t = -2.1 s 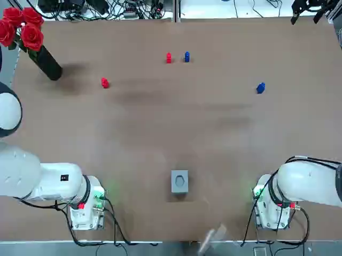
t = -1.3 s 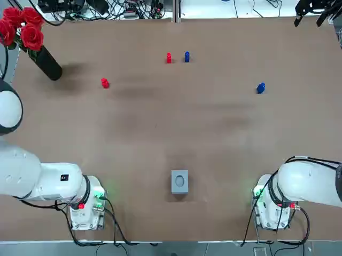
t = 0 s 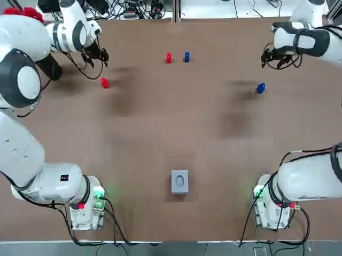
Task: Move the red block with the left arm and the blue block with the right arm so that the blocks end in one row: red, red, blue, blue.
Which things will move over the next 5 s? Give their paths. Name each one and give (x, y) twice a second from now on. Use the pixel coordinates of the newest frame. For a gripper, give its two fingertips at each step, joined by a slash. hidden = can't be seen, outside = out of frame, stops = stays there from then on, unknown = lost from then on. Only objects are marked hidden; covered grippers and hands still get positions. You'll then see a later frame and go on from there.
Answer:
red block: (105, 83) (105, 83) (105, 82) (106, 81) (106, 81) (115, 74) (124, 67) (133, 63) (142, 59) (144, 56) (145, 55)
blue block: (261, 88) (261, 88) (261, 88) (261, 88) (261, 88) (260, 87) (259, 86) (255, 83) (246, 79) (237, 74) (230, 69)
left gripper: (94, 68)/(107, 66) (97, 76)/(110, 75) (99, 78)/(110, 77) (101, 79)/(109, 77) (103, 79)/(107, 78) (112, 72)/(116, 71) (121, 66)/(125, 64) (130, 62)/(135, 60) (139, 57)/(144, 56) (141, 54)/(147, 53) (142, 54)/(148, 52)
right gripper: (262, 68)/(278, 68) (259, 76)/(273, 77) (258, 80)/(270, 81) (259, 82)/(268, 84) (259, 85)/(265, 86) (259, 84)/(264, 86) (257, 83)/(263, 85) (253, 80)/(258, 82) (244, 75)/(249, 77) (235, 70)/(241, 72) (228, 66)/(234, 67)

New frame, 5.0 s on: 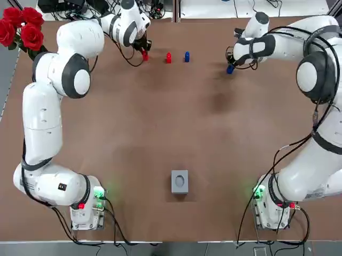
blue block: (230, 69) (224, 65) (217, 62) (212, 60) (210, 60) (209, 59) stops
left gripper: (142, 54)/(148, 52) (143, 55)/(149, 53) (145, 55)/(150, 53) (146, 54)/(151, 53) (146, 54)/(152, 53) (147, 55)/(152, 54) (147, 55)/(153, 54) (146, 55)/(153, 54) (144, 55)/(154, 54) (142, 54)/(154, 54) (123, 31)/(139, 32)
right gripper: (228, 66)/(234, 67) (221, 61)/(227, 63) (214, 58)/(220, 60) (210, 57)/(216, 59) (207, 56)/(213, 58) (206, 56)/(212, 57) (205, 56)/(211, 57) (203, 55)/(211, 56) (202, 54)/(213, 55) (201, 52)/(214, 54) (218, 31)/(234, 35)

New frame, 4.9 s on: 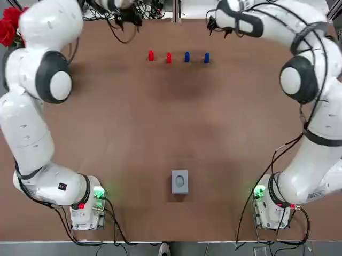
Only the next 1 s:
right gripper: (210, 35)/(225, 38) (252, 16)/(270, 20) (296, 16)/(318, 15)

